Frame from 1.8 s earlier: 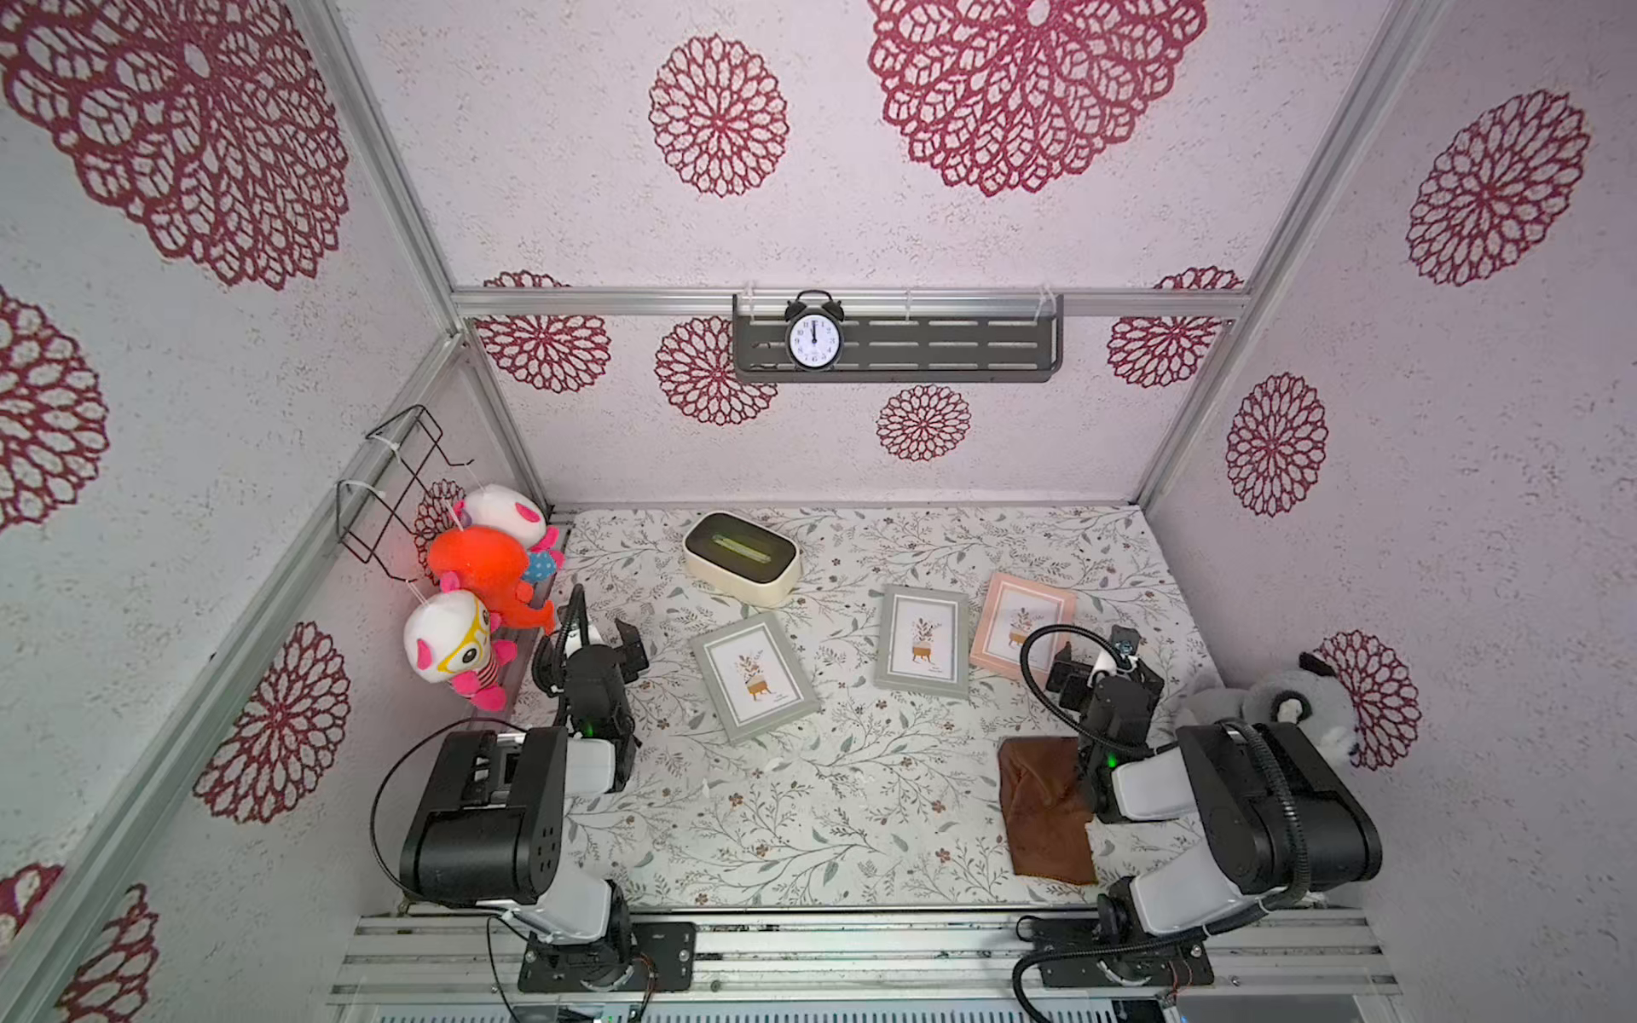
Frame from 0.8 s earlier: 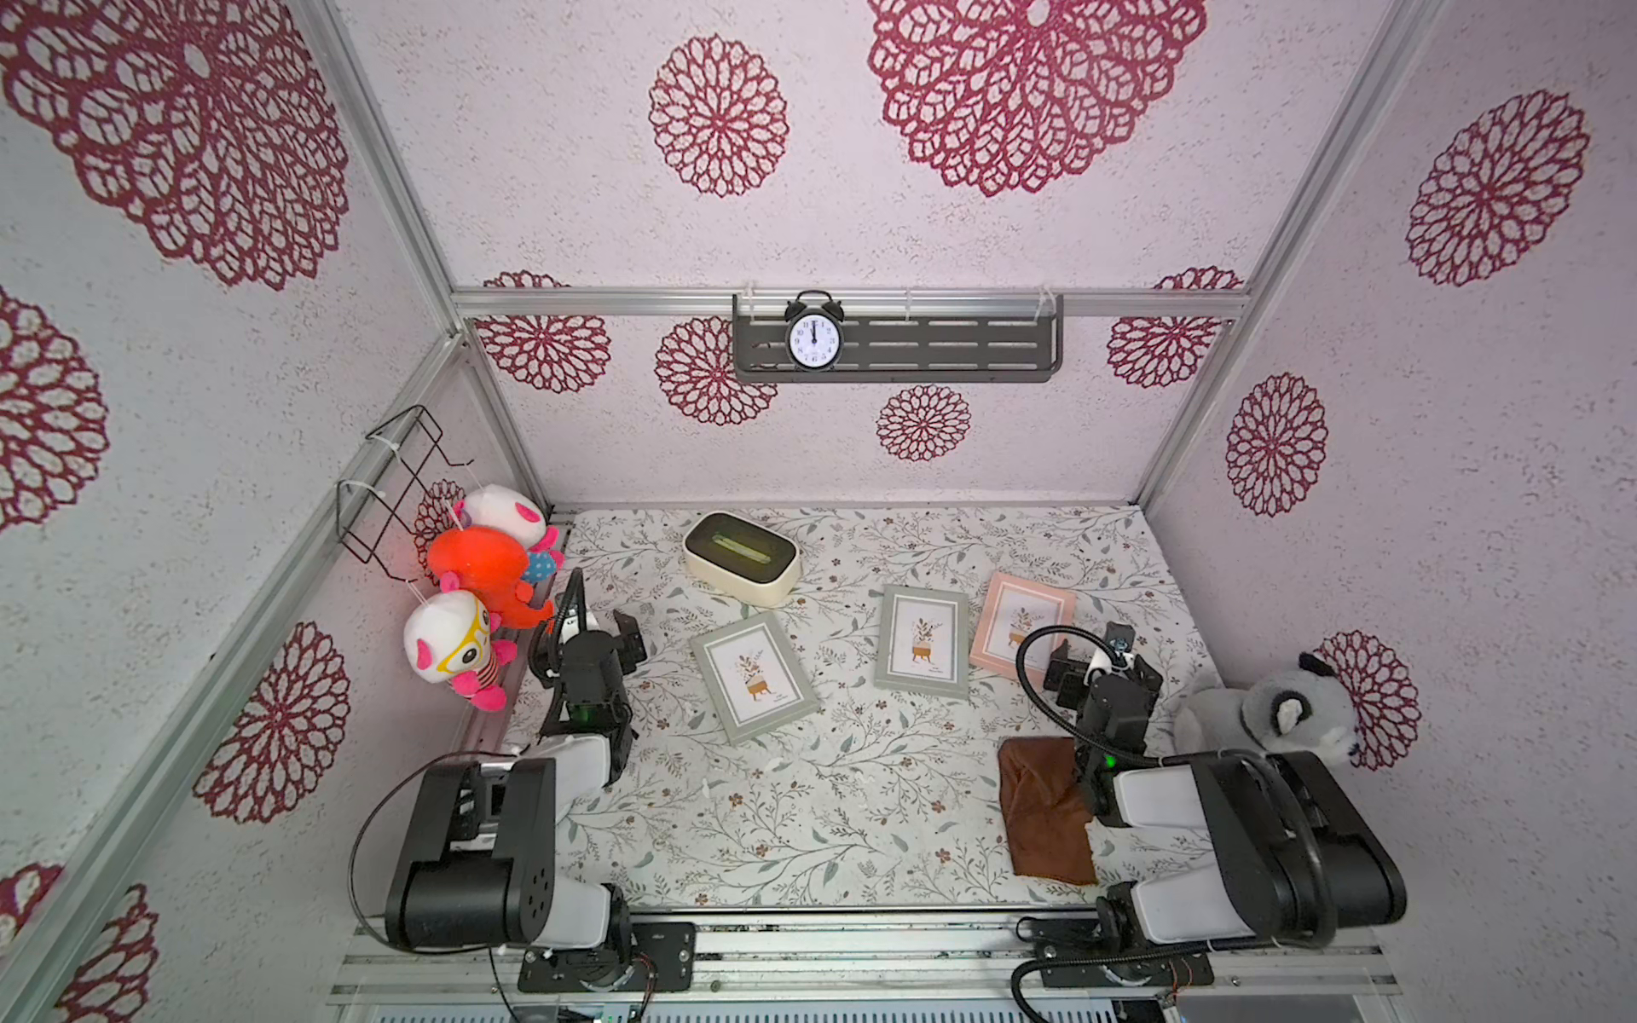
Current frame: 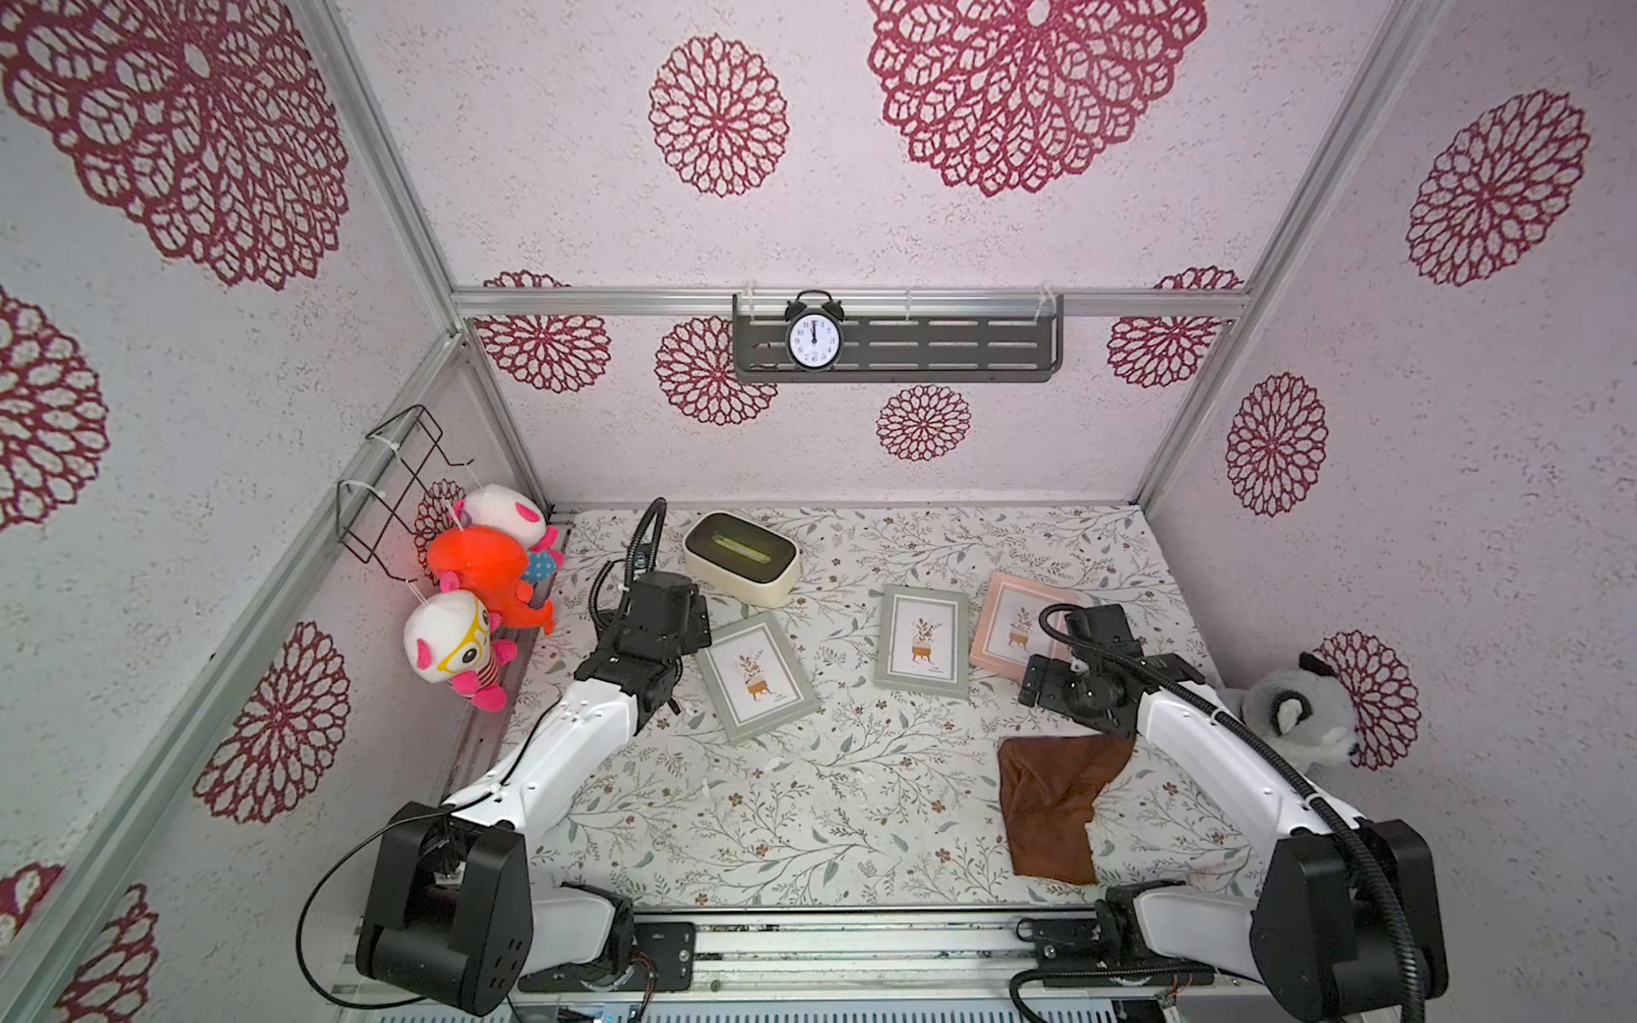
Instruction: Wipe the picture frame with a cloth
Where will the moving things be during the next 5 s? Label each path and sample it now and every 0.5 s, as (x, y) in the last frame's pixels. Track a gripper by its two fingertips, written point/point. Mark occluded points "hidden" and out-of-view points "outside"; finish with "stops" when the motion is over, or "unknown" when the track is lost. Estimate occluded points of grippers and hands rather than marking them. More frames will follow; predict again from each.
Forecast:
brown cloth: (1054, 800) (1054, 800) (1054, 803) (1043, 784) (1005, 775) (987, 784) (987, 795) (989, 798) (982, 789) (971, 774) (957, 752)
robot's left gripper: (618, 617)/(683, 605) (631, 628)/(695, 618) (632, 629)/(697, 618) (630, 635)/(695, 624) (594, 649)/(657, 623) (591, 662)/(654, 634) (595, 666)/(657, 638) (596, 668)/(658, 641) (596, 671)/(658, 644) (597, 672)/(659, 645) (631, 669)/(679, 647)
robot's right gripper: (1028, 687)/(1093, 711) (1041, 754)/(1106, 795) (1036, 775)/(1086, 817) (1042, 768)/(1046, 771) (991, 718)/(995, 720) (958, 772)/(1011, 781) (970, 749)/(1039, 737) (963, 787)/(1027, 772) (958, 788)/(1018, 767) (960, 786)/(963, 785) (923, 714)/(928, 713)

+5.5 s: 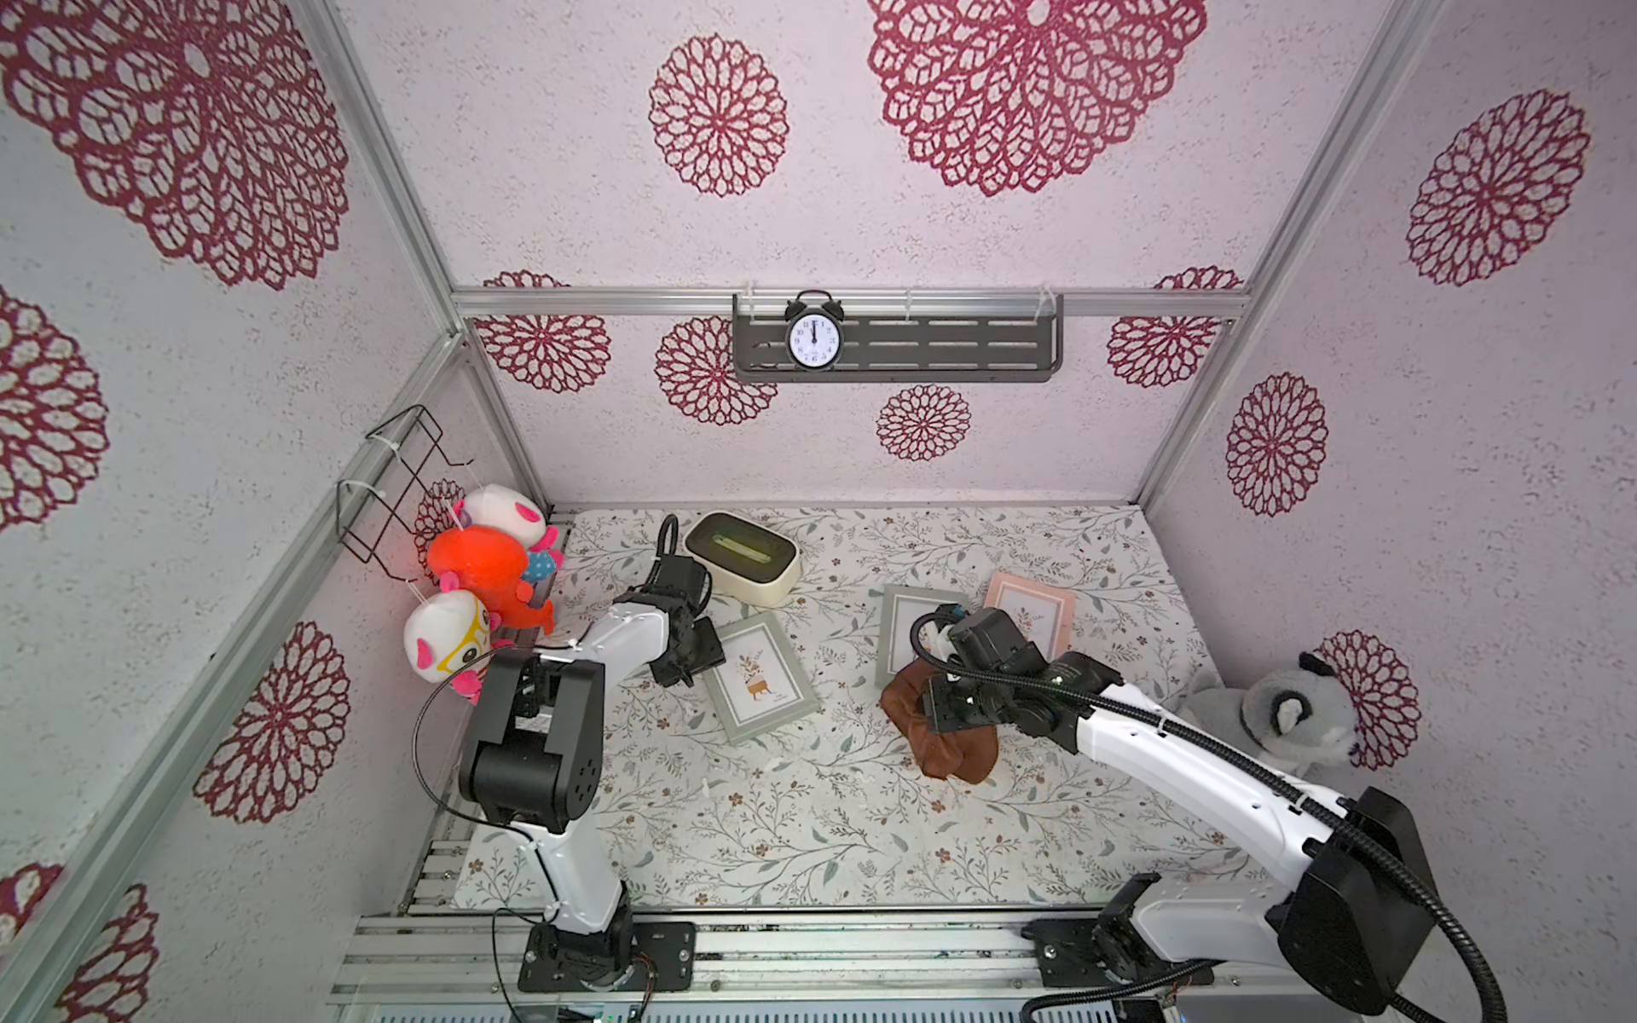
brown cloth: (939, 721) (937, 719) (934, 718) (923, 733) (908, 751) (902, 748) stops
grey-green picture frame: (754, 675) (762, 679) (786, 691) (816, 708) (825, 719) (827, 726) (830, 734) stops
robot's left gripper: (682, 671)/(712, 658) (702, 676)/(719, 669) (739, 679)/(754, 676) (774, 695)/(788, 694) (783, 707)/(798, 706) (785, 718)/(800, 718) stops
robot's right gripper: (920, 704)/(925, 703) (920, 700)/(925, 700) (914, 699)/(919, 699) (904, 714)/(909, 714) (880, 750)/(885, 748) (877, 759)/(882, 758) (873, 721)/(877, 720) (873, 766)/(877, 765) (874, 720)/(878, 720) (873, 716)/(878, 716) (875, 750)/(879, 749)

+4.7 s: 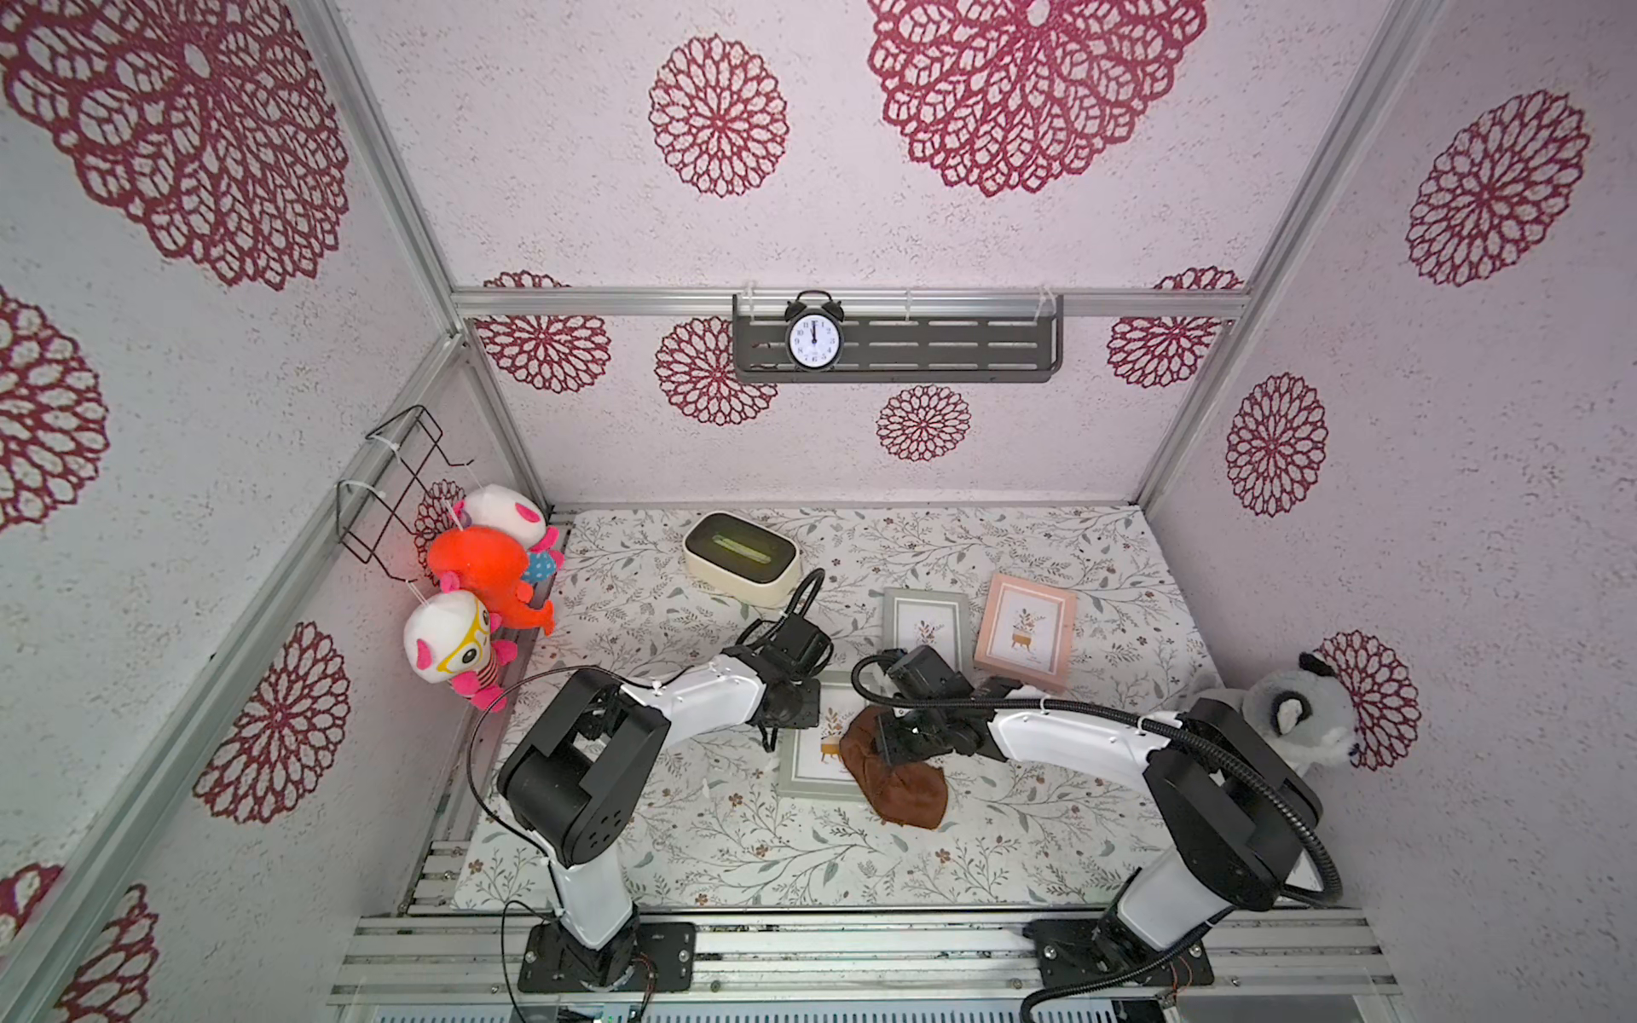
brown cloth: (893, 767) (898, 749) (894, 766) (894, 740) (880, 719) (870, 728) (860, 740) (857, 747) (858, 743) (855, 734) (852, 724)
robot's right gripper: (875, 747)/(879, 746) (883, 724)/(887, 724) (878, 731)/(882, 730) (895, 712)/(900, 712) (859, 694)/(864, 693) (854, 702)/(858, 702) (822, 717)/(826, 716) (846, 719)/(850, 719) (827, 717)/(831, 716) (860, 705)/(864, 705) (826, 689)/(830, 689)

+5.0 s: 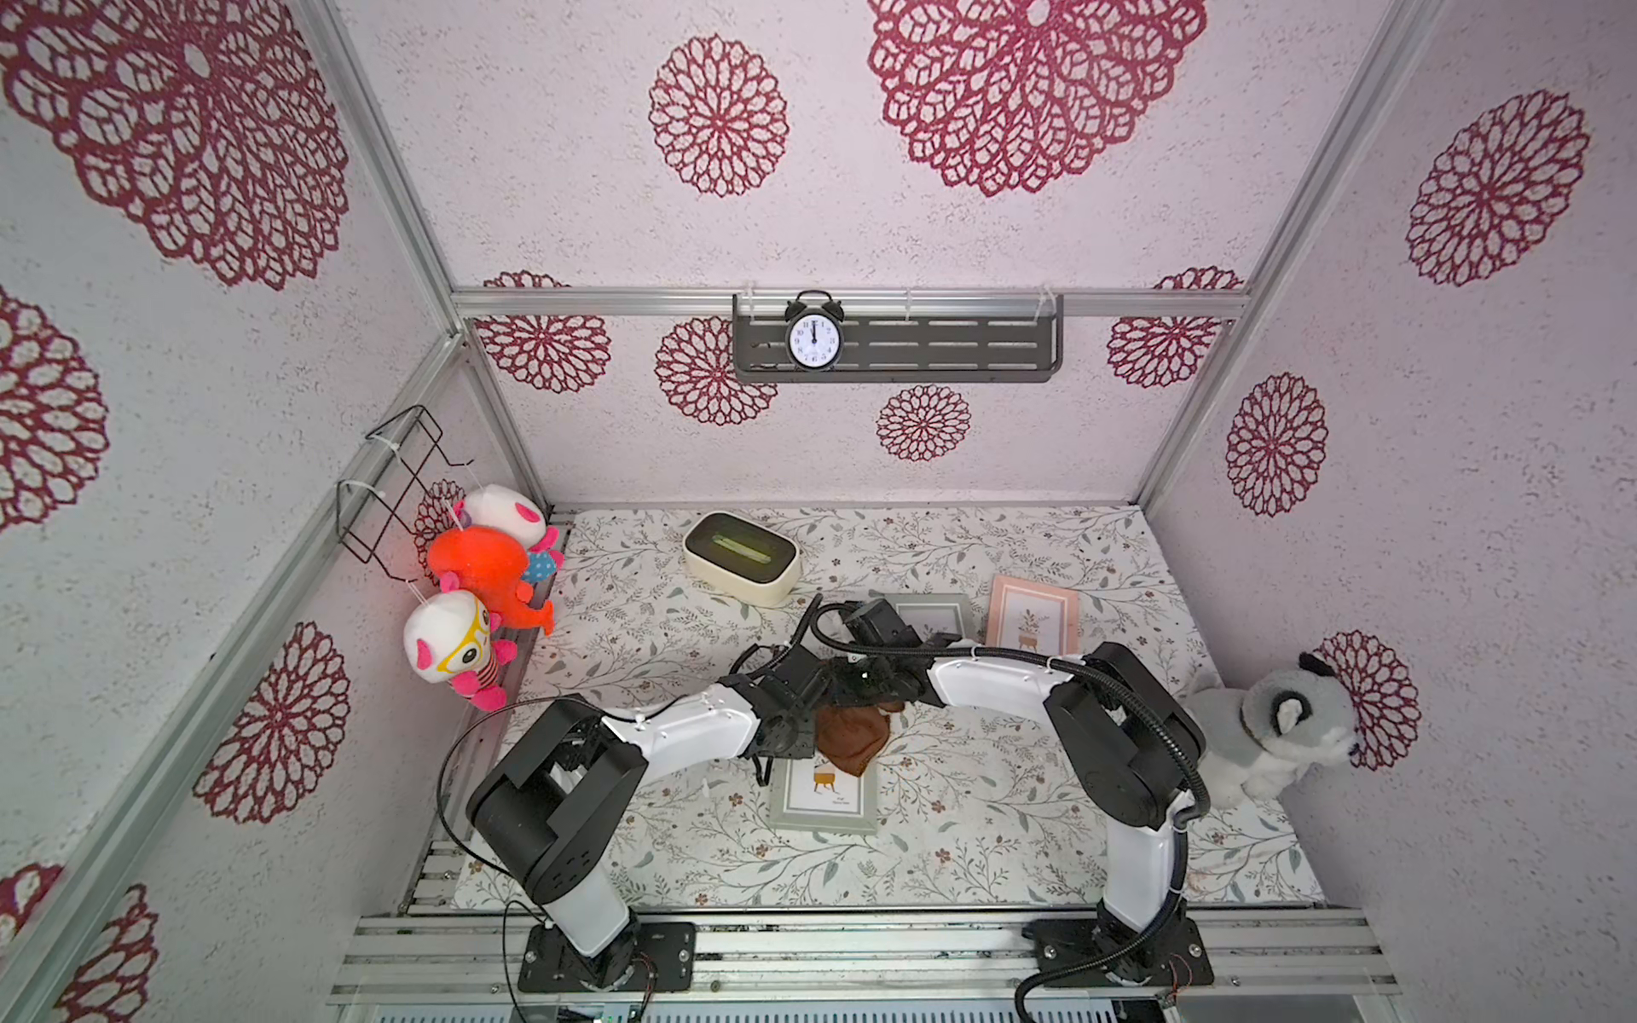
brown cloth: (852, 724) (850, 725) (847, 724) (846, 718) (862, 716) (864, 726) (829, 739) (826, 760) (821, 754) (816, 770) (829, 765)
robot's left gripper: (778, 743)/(794, 744) (779, 738)/(794, 740) (775, 742)/(791, 743) (719, 781)/(760, 783) (753, 756)/(768, 757) (744, 724)/(780, 729) (723, 789)/(757, 787) (755, 765)/(769, 764) (760, 762)/(768, 762) stops
robot's right gripper: (826, 689)/(830, 689) (847, 692)/(852, 692) (825, 690)/(829, 690) (846, 690)/(851, 691) (854, 683)/(858, 683) (850, 696)/(854, 696) (817, 710)/(821, 709) (804, 726)/(808, 725) (793, 713)/(798, 712) (783, 735)/(787, 734) (802, 733)/(806, 732)

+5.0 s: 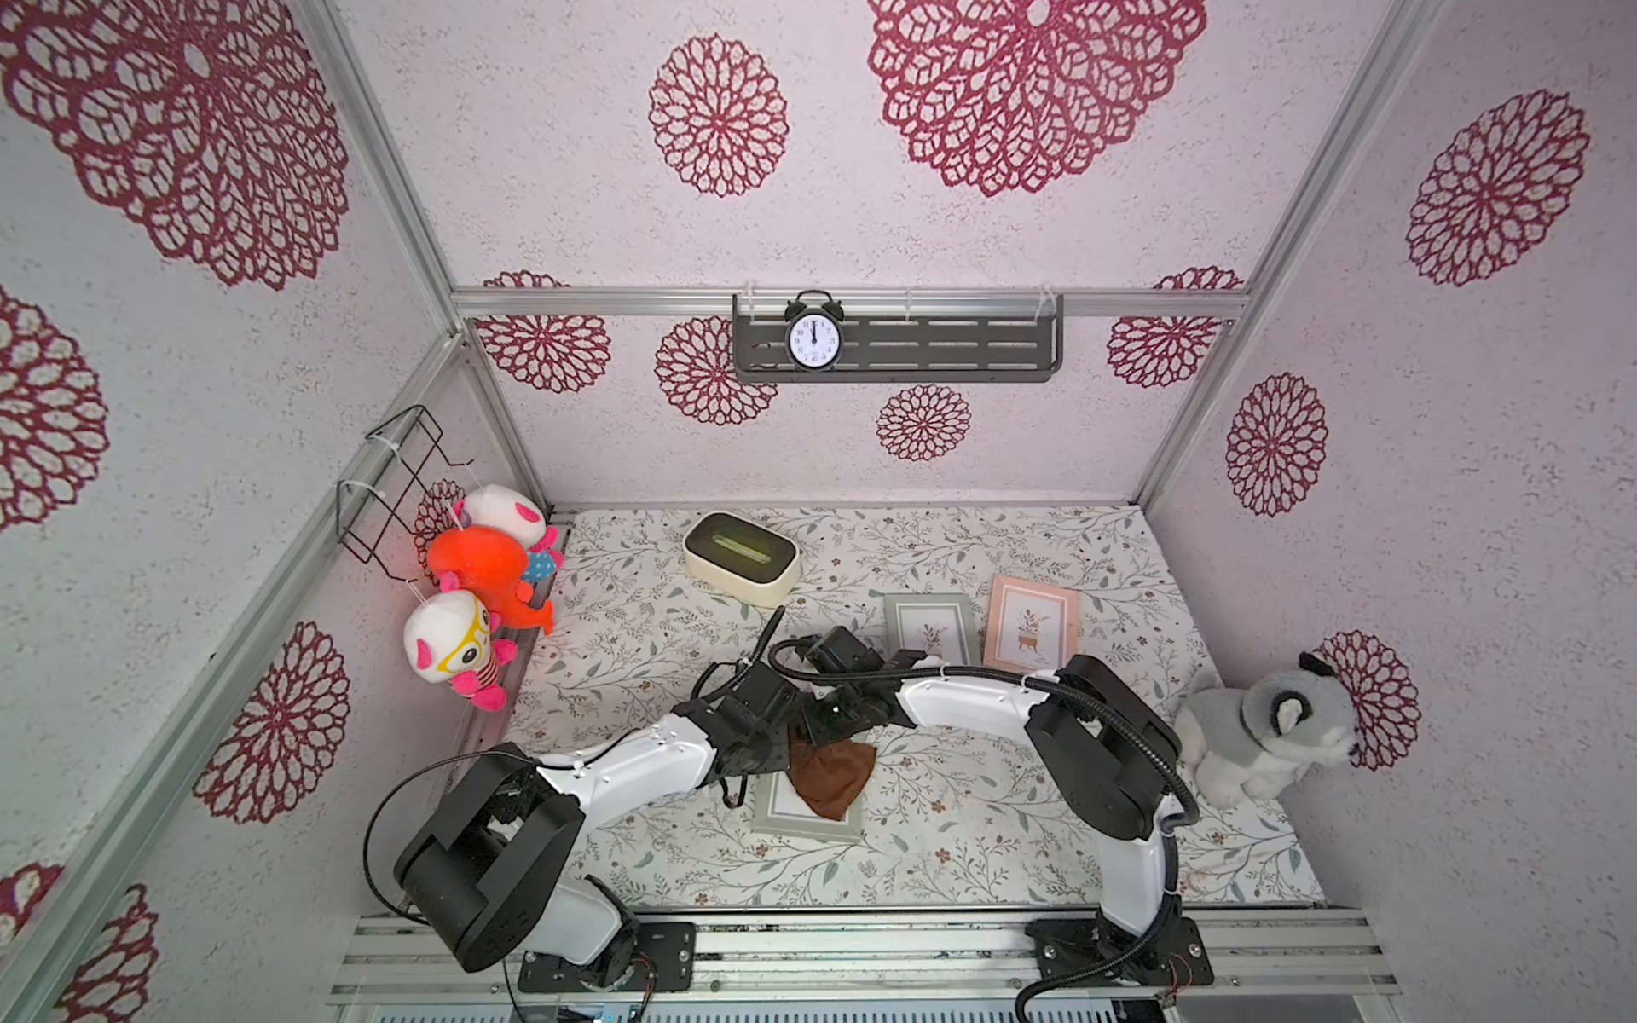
brown cloth: (829, 765) (854, 770) (849, 772) (844, 775) (847, 778) (850, 781) (857, 776) (856, 770) (855, 775) (855, 788) (844, 788)
robot's right gripper: (802, 733)/(806, 732) (837, 748)/(842, 747) (835, 744)/(839, 742) (822, 753)/(826, 752) (841, 757)/(846, 755) (822, 764)/(827, 762) (851, 744)/(855, 742) (834, 749)/(838, 748) (833, 750)/(837, 749) (829, 764)/(849, 756) (818, 763)/(822, 761)

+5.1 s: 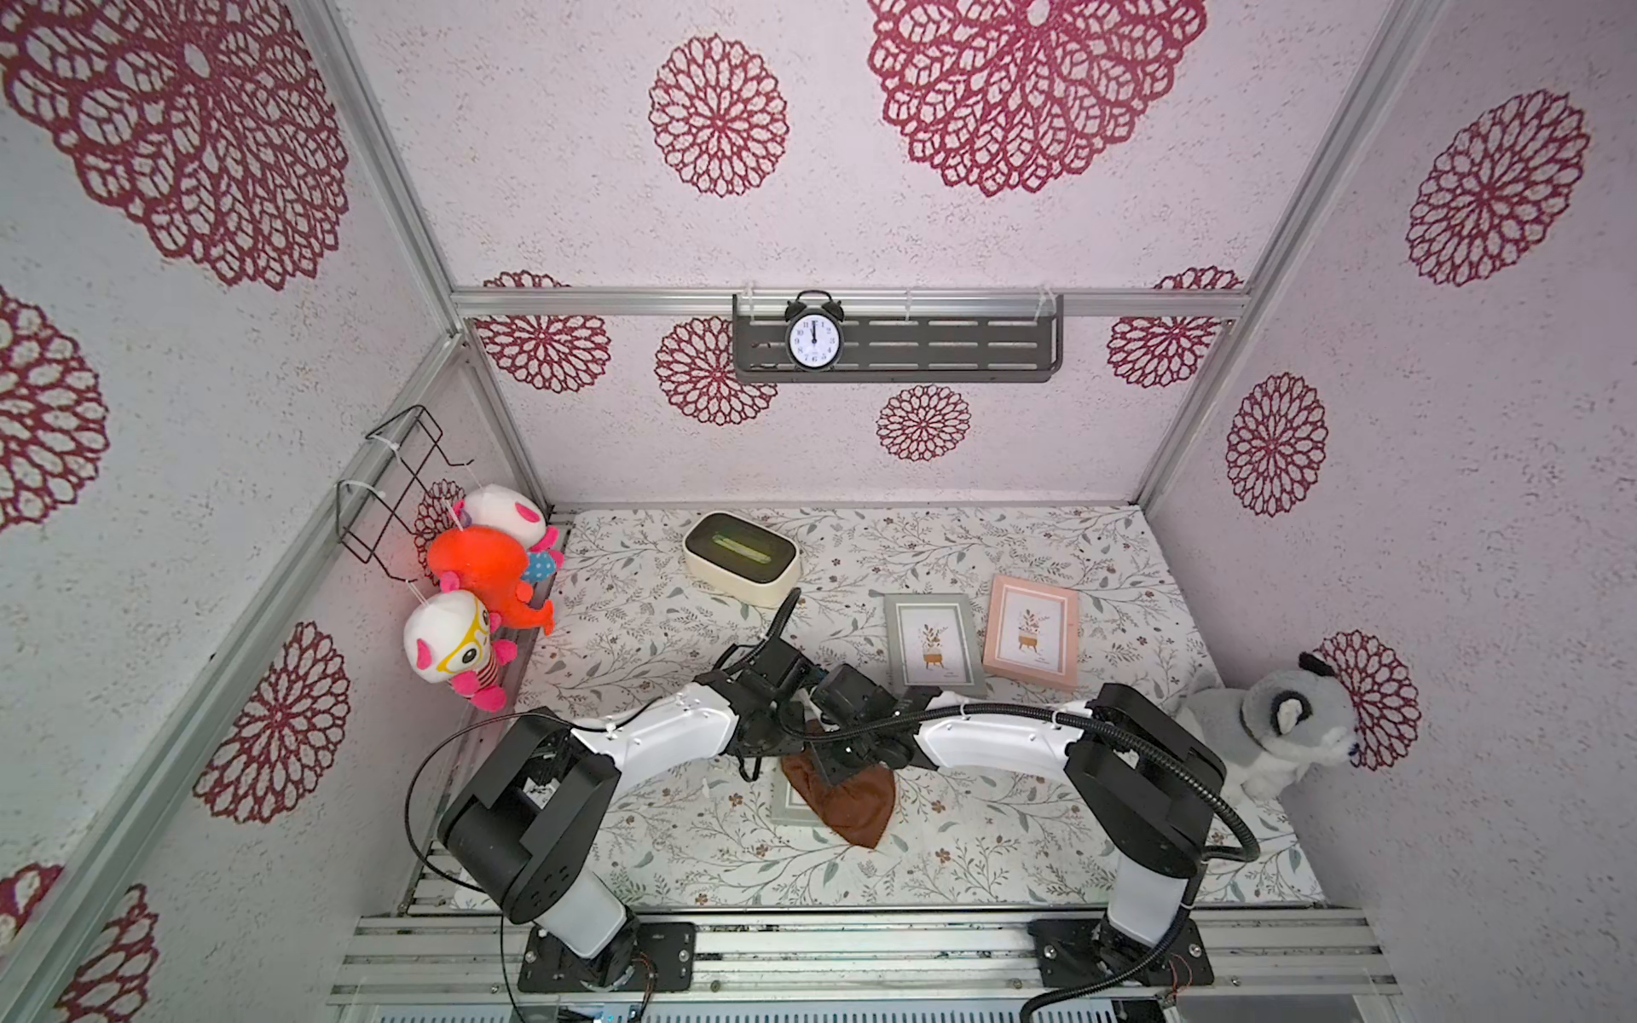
brown cloth: (842, 788) (844, 788) (846, 773) (855, 774) (878, 789) (876, 781) (844, 772) (842, 795) (872, 783) (883, 773) (893, 764)
robot's right gripper: (819, 758)/(823, 756) (820, 760)/(824, 758) (822, 747)/(826, 746) (830, 751)/(834, 750) (869, 737)/(873, 735) (858, 752)/(862, 751) (820, 741)/(824, 740) (820, 769)/(823, 767) (861, 746)/(866, 745) (893, 765)/(897, 764) (885, 730)/(889, 729)

